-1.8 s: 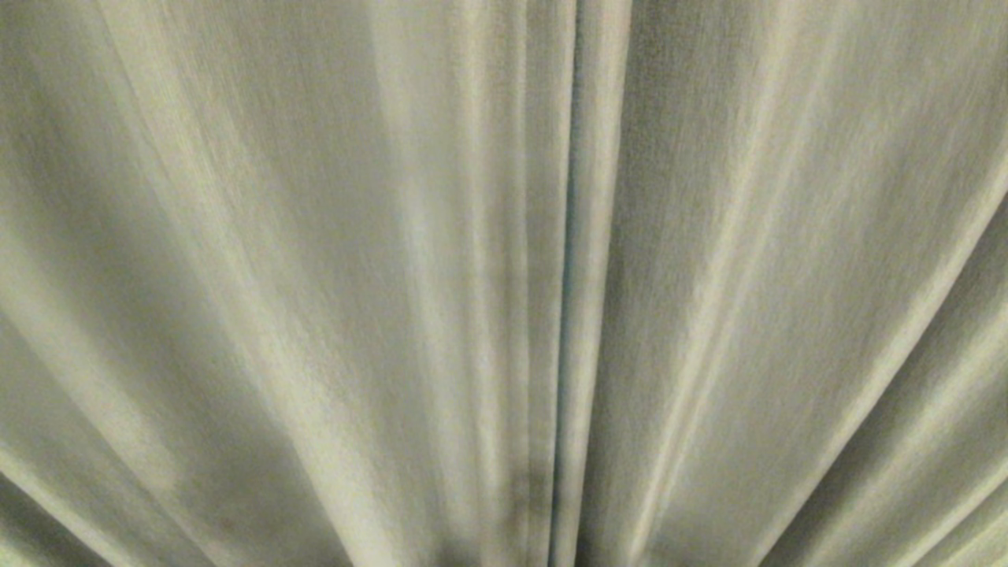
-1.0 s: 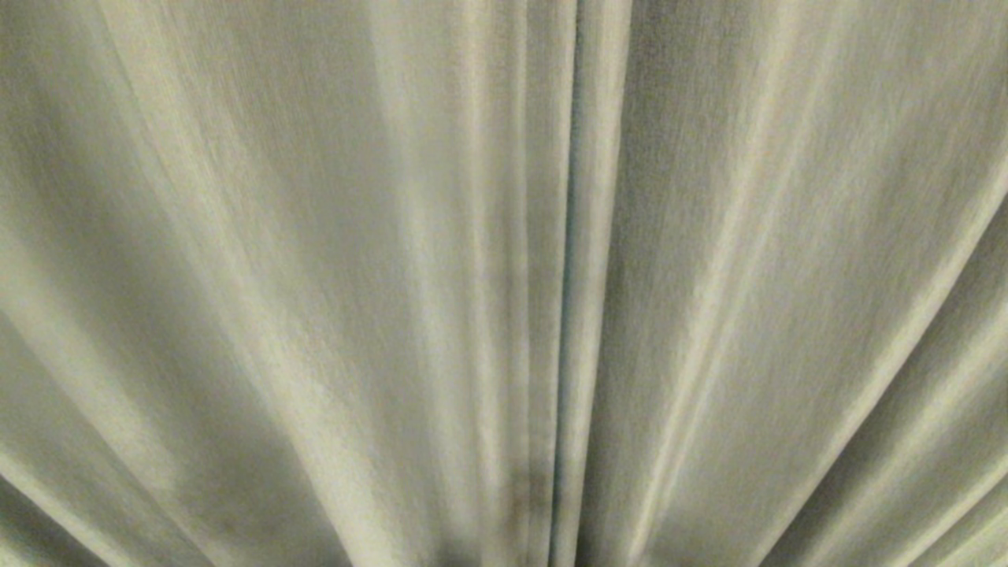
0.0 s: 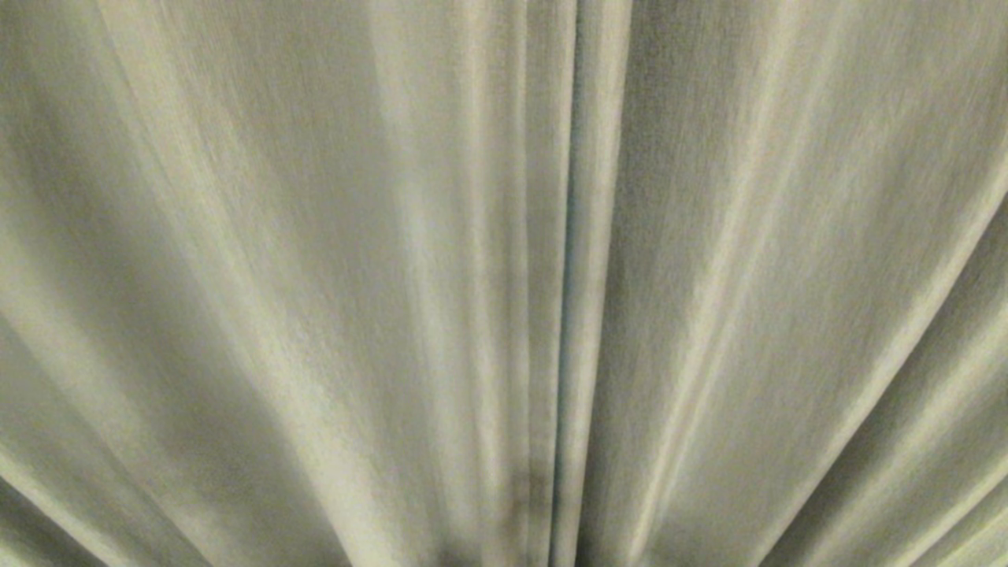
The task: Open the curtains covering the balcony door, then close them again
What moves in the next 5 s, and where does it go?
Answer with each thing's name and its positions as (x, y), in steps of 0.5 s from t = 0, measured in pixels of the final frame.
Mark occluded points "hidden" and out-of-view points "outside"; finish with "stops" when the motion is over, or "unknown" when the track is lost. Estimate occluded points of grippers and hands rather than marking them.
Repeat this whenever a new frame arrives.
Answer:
heavy brown curtain: (283, 283) (283, 283) (283, 283) (283, 283) (283, 283) (283, 283) (282, 283) (276, 283) (254, 283) (214, 291) (167, 304)
heavy brown curtain: (784, 287) (784, 287) (784, 287) (784, 287) (784, 287) (784, 287) (784, 287) (778, 287) (760, 285) (751, 283) (751, 283)

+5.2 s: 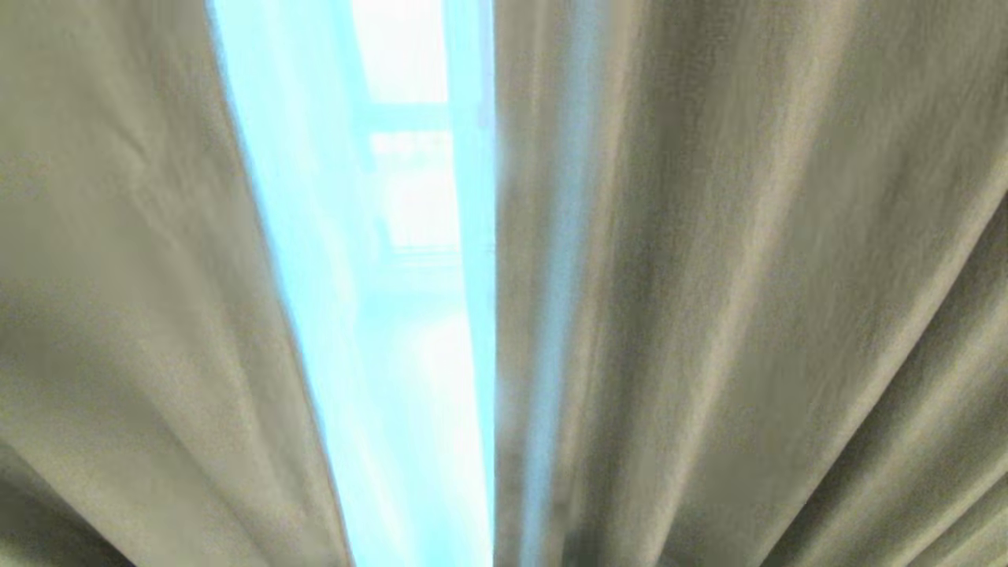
heavy brown curtain: (148, 309) (132, 335) (115, 361) (97, 400) (97, 416) (99, 433) (79, 475) (54, 514) (45, 528) stops
heavy brown curtain: (751, 283) (797, 298) (842, 313) (884, 334) (906, 369) (916, 413) (925, 445) (938, 476) (950, 497) (955, 510) (956, 519)

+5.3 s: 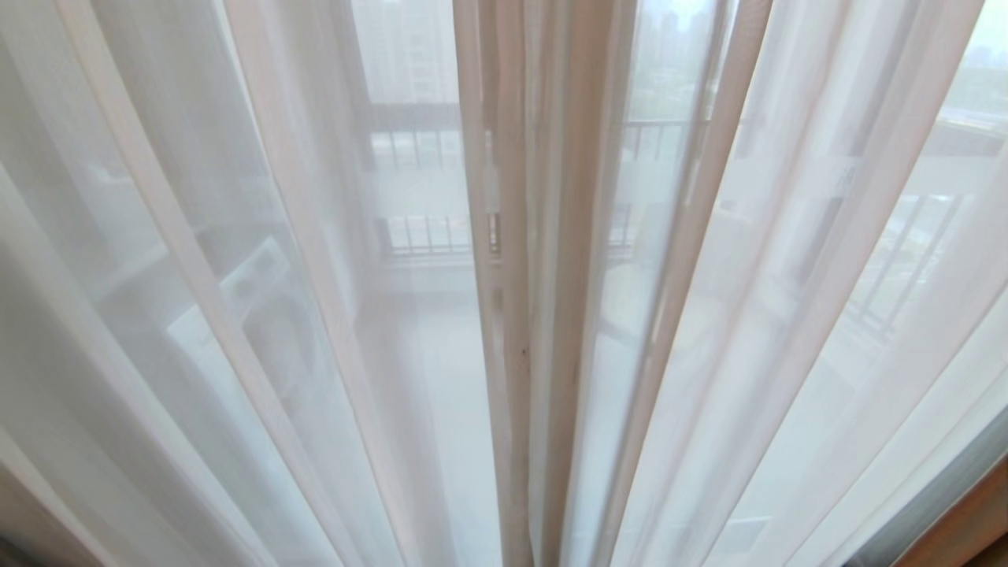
heavy brown curtain: (35, 529) (30, 533) (25, 542) (31, 538) (36, 534) (24, 543) stops
heavy brown curtain: (956, 523) (961, 525) (967, 532) (972, 538) (977, 543) (979, 543) stops

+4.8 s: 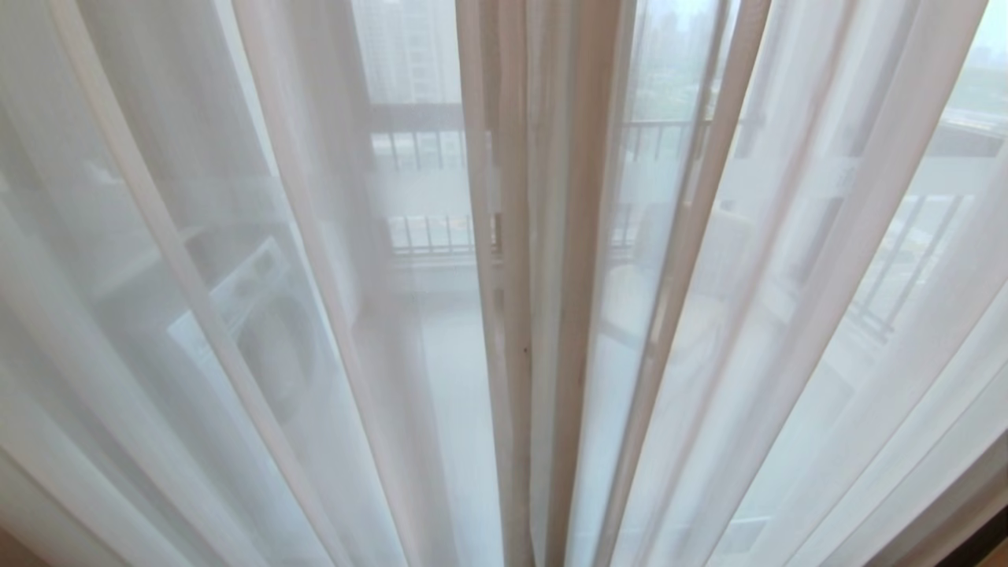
sheer white curtain: (265, 283) (265, 283) (265, 283) (265, 283) (265, 283) (263, 284) (256, 288) (247, 290) stops

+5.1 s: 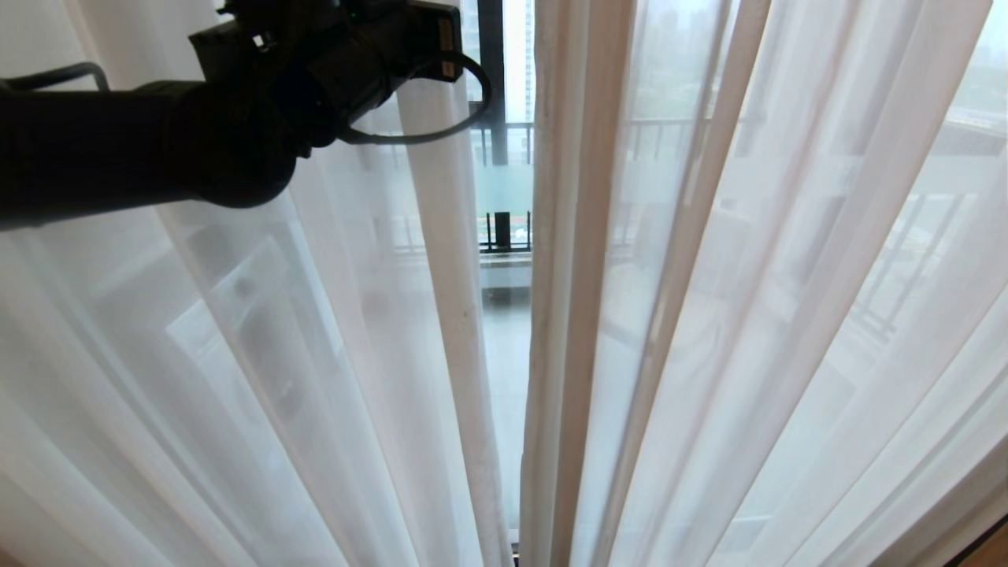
sheer white curtain: (244, 291) (226, 296) (208, 301) (171, 315) (152, 322) (141, 326) (137, 334) (138, 344) (132, 354) (109, 371) (100, 385)
sheer white curtain: (765, 283) (766, 283) (767, 283) (765, 283) (764, 283) (765, 283) (782, 290) (806, 300) (834, 311) (871, 326) (898, 344)

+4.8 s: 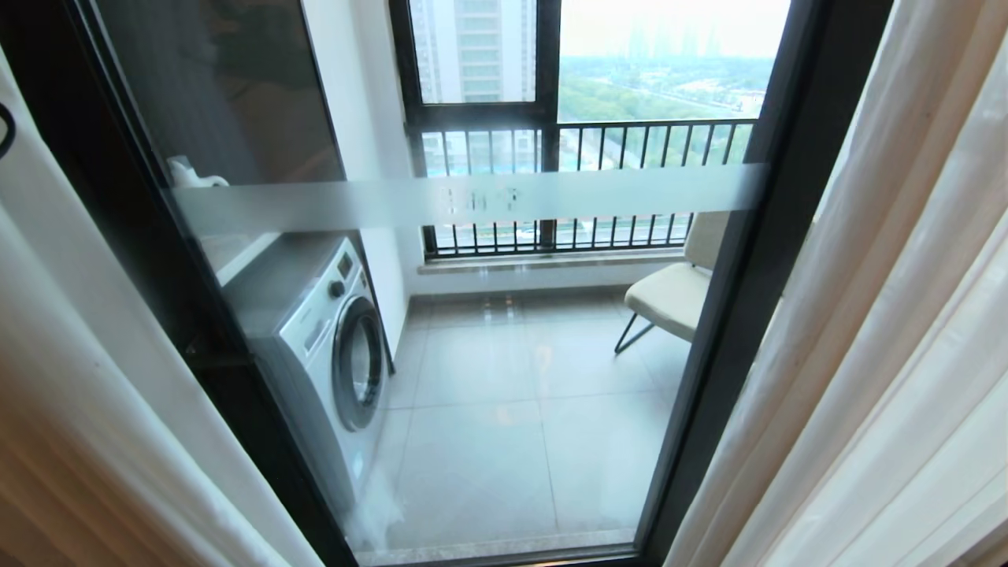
sheer white curtain: (96, 391) (106, 377) (92, 424) (84, 441) (83, 450) (79, 464) (63, 492) (66, 486) (79, 459) (85, 445) (83, 450)
sheer white curtain: (890, 334) (909, 359) (923, 393) stops

